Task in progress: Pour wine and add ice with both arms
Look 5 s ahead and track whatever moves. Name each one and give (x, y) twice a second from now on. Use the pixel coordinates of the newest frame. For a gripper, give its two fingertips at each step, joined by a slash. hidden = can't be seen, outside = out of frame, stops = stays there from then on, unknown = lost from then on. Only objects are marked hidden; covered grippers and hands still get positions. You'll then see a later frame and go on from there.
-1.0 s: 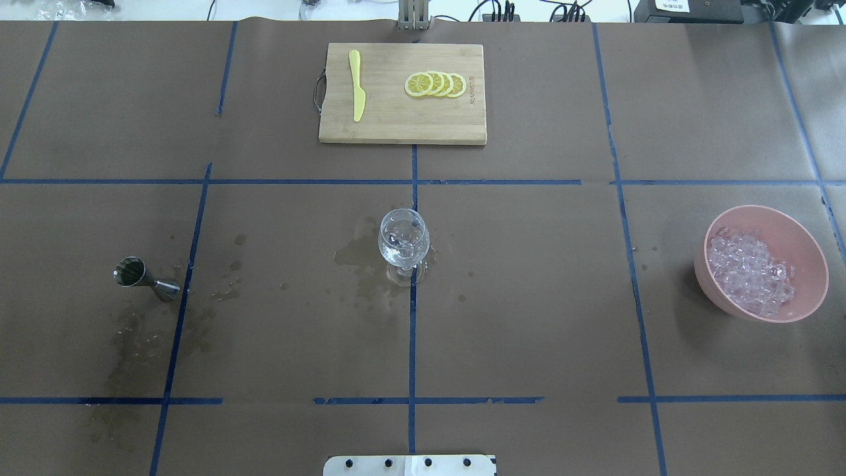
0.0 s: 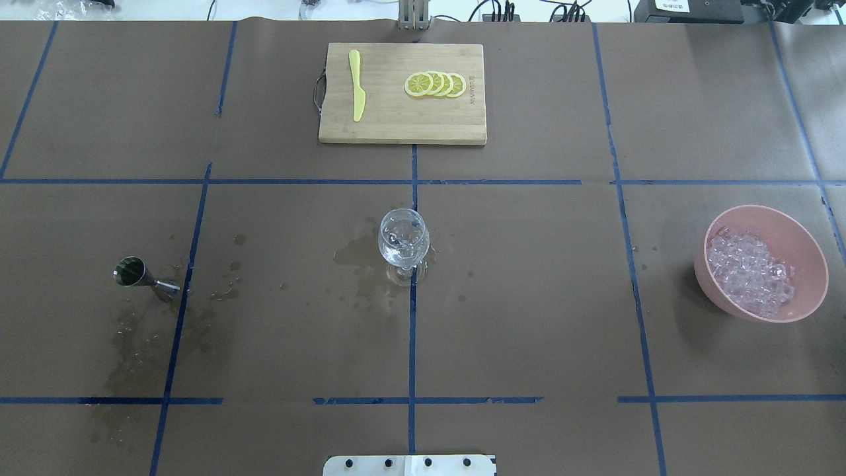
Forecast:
robot's left gripper: outside outside (34, 268)/(85, 255) (88, 315)/(139, 302) (93, 320)/(145, 309) (102, 303)/(154, 295) (109, 298)/(161, 291) (130, 293)/(180, 287) (126, 284)/(174, 278) (128, 276)/(167, 271) (140, 271)/(163, 268)

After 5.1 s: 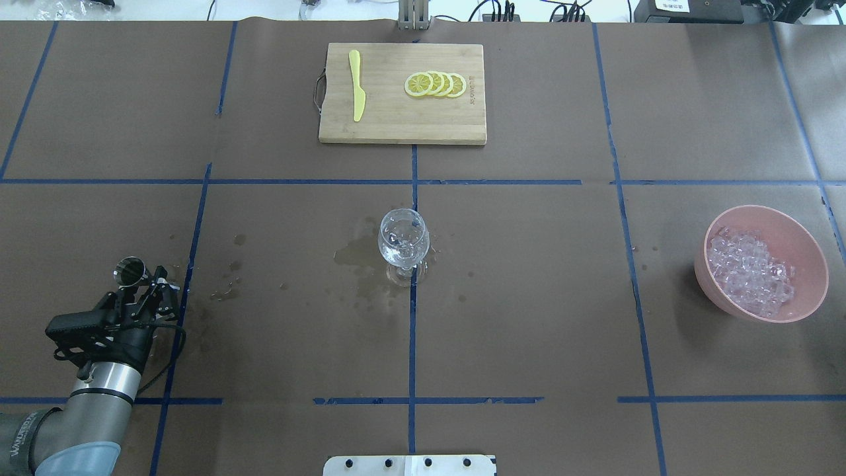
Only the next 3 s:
steel jigger: (144, 278) (144, 275) (139, 260) (146, 233) (178, 209) (217, 190) (275, 178)
robot's left gripper: (141, 271)/(164, 268) (150, 269)/(161, 268) (147, 256)/(159, 254) (143, 224)/(156, 222) (190, 202)/(203, 201) (240, 174)/(254, 175) (288, 165)/(304, 167)

